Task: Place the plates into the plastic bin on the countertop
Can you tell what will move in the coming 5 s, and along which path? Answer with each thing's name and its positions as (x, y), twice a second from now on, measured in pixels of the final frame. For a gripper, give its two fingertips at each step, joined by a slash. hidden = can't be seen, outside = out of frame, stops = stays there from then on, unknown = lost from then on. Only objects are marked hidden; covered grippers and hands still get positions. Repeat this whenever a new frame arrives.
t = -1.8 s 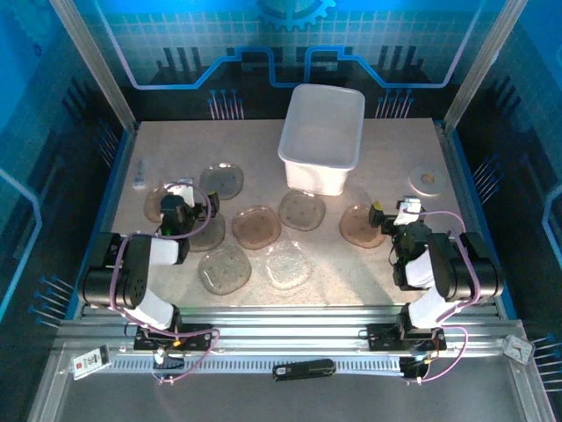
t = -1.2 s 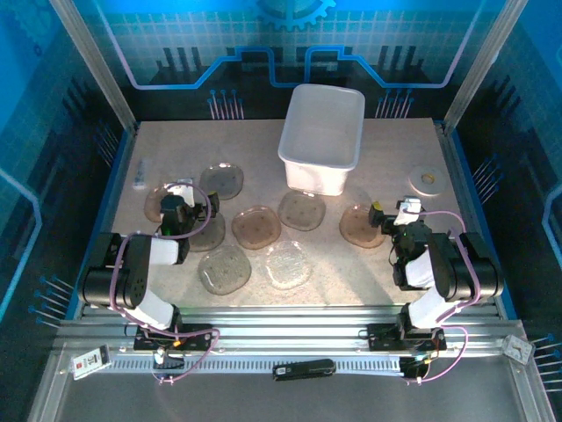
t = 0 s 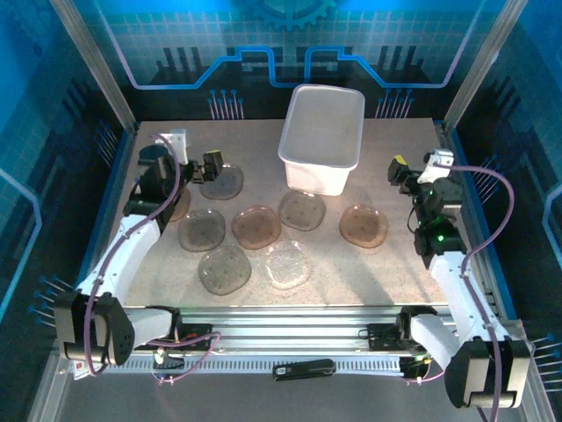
white plastic bin: (321, 140) (321, 140) (321, 140) (331, 141) (342, 144) (357, 152) (360, 153) (362, 155) stops
robot's left gripper: (187, 152)/(217, 153) (248, 135)/(275, 132) (274, 139)/(299, 136) (285, 154)/(300, 152) (306, 163)/(317, 163) (321, 172)/(329, 172) (316, 174)/(336, 173) (297, 152)/(321, 150) (288, 153)/(312, 152) (286, 159)/(310, 158) (286, 158)/(310, 157)
robot's right gripper: (400, 157)/(430, 161) (387, 177)/(410, 184) (378, 215)/(398, 222) (376, 219)/(394, 226) (386, 212)/(405, 221) (389, 212)/(407, 221) (387, 232)/(402, 241) (378, 248)/(392, 256) (382, 250)/(393, 256) (385, 251)/(390, 253) (385, 246)/(386, 246)

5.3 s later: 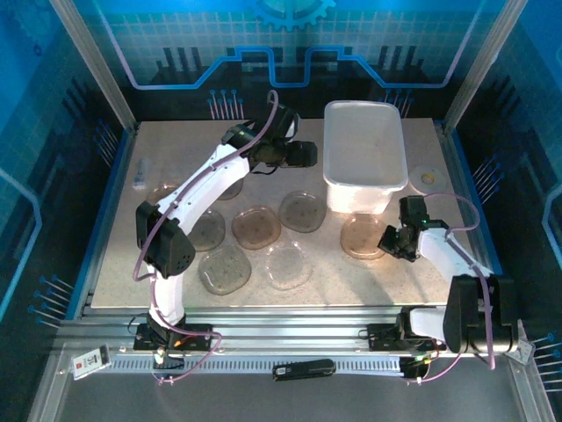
white plastic bin: (364, 156) (364, 156) (364, 156) (364, 156) (364, 156) (360, 164) (360, 170) (361, 177) stops
brown translucent plate: (364, 236) (360, 242) (365, 212) (388, 160) (383, 131) (378, 131) (368, 138) (358, 145) (350, 149) (343, 156) (339, 164)
robot's left gripper: (287, 159)/(311, 158) (292, 154)/(316, 154) (308, 150)/(331, 151) (313, 163)/(333, 165) (319, 174)/(332, 174) (321, 186)/(332, 186) (322, 199)/(334, 199) (312, 196)/(335, 198) (276, 154)/(299, 155) (263, 147)/(286, 148) (266, 152)/(287, 153)
robot's right gripper: (387, 248)/(388, 248) (385, 250)/(386, 250) (394, 222)/(394, 223) (414, 176)/(415, 176) (407, 145)/(407, 145) (401, 143)/(402, 144) (391, 144)/(392, 145) (383, 153)/(383, 153) (373, 153)/(373, 153) (364, 158)/(364, 158) (360, 165)/(361, 165)

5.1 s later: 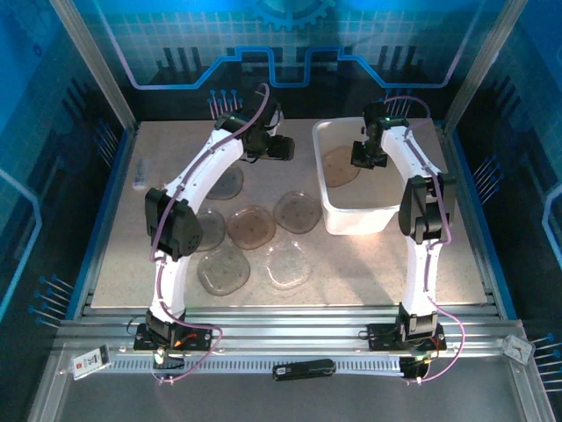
gray translucent plate: (298, 212) (298, 212) (298, 212) (298, 212) (298, 212) (298, 212) (298, 212) (299, 212) (290, 204) (280, 183) (277, 151)
robot's left gripper: (266, 153)/(287, 154) (268, 154)/(290, 156) (265, 160)/(286, 164) (263, 198)/(283, 202) (270, 194)/(286, 197) (273, 199)/(286, 201) (279, 204)/(288, 206) (281, 205)/(284, 206) (278, 197)/(278, 197) (256, 178)/(256, 178) (252, 146)/(253, 146)
robot's right gripper: (360, 166)/(360, 166) (356, 167)/(361, 168) (346, 165)/(370, 168) (340, 139)/(364, 140) (356, 171)/(372, 171) (359, 173)/(370, 173) (358, 175)/(368, 175) (358, 177)/(367, 177) (360, 175)/(369, 175) (347, 161)/(356, 161) (326, 152)/(341, 151)

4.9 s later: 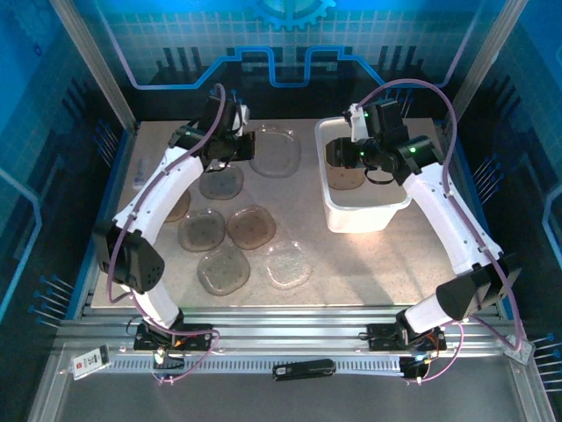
gray translucent plate: (274, 151) (288, 150) (300, 149) (308, 149) (330, 141) (355, 136) (352, 149) (346, 159) (344, 164) (343, 170) (343, 170)
robot's left gripper: (250, 149)/(250, 149) (269, 148)/(269, 148) (277, 149)/(277, 149) (277, 148)/(282, 148) (273, 131)/(291, 131) (276, 134)/(293, 134) (277, 140)/(294, 139) (277, 146)/(294, 146) (278, 150)/(294, 149) (277, 151)/(294, 150) (274, 155)/(290, 155)
robot's right gripper: (329, 153)/(343, 152) (322, 149)/(334, 150) (325, 157)/(333, 158) (329, 156)/(330, 156) (353, 150)/(354, 151) (382, 143)/(383, 143) (372, 150)/(372, 150) (364, 158)/(365, 158) (362, 165)/(363, 165) (356, 167)/(367, 167) (351, 159)/(369, 159)

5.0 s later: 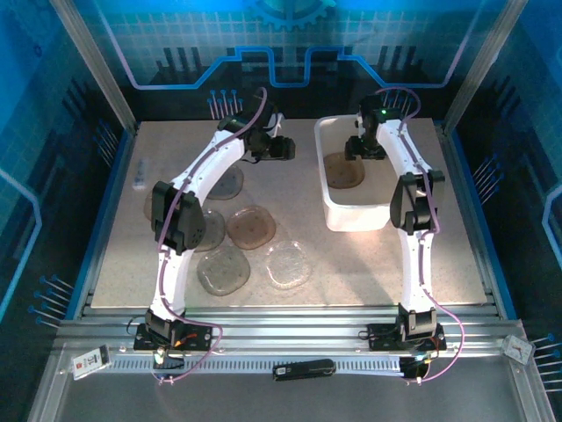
gray translucent plate: (221, 181) (221, 181) (221, 181) (221, 181) (222, 181) (225, 179) (228, 177) (232, 178) (239, 170) (255, 148) (278, 140)
robot's left gripper: (274, 155)/(290, 155) (240, 181)/(257, 178) (230, 197)/(248, 195) (199, 175)/(216, 170) (194, 177)/(210, 173) (200, 181)/(212, 178) (206, 182)/(210, 181) (212, 183)/(212, 183) (216, 177)/(216, 177) (233, 150)/(233, 150) (255, 145)/(255, 145)
robot's right gripper: (351, 159)/(369, 158) (344, 150)/(364, 149) (345, 193)/(363, 192) (341, 189)/(358, 189) (341, 184)/(357, 184) (340, 184)/(355, 184) (341, 184)/(355, 184) (342, 183)/(355, 183) (337, 179)/(351, 180) (323, 155)/(336, 158) (316, 150)/(328, 153)

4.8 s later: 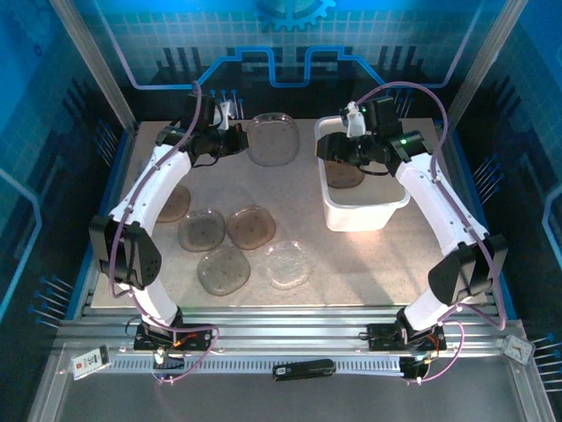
gray translucent plate: (272, 140) (287, 141) (298, 143) (303, 143) (326, 142) (352, 143) (352, 149) (346, 157) (346, 162) (345, 166) (345, 168)
robot's left gripper: (246, 142)/(247, 142) (261, 144)/(261, 144) (271, 141)/(271, 141) (271, 142)/(276, 142) (255, 128)/(271, 126) (255, 131)/(271, 128) (257, 131)/(272, 128) (254, 136)/(269, 132) stops
robot's right gripper: (317, 151)/(330, 153) (318, 149)/(329, 152) (323, 143)/(329, 144) (326, 146)/(326, 146) (354, 141)/(355, 141) (375, 144)/(375, 144) (374, 148)/(374, 149) (365, 154)/(366, 154) (363, 161)/(364, 161) (360, 162)/(367, 163) (354, 155)/(370, 156)

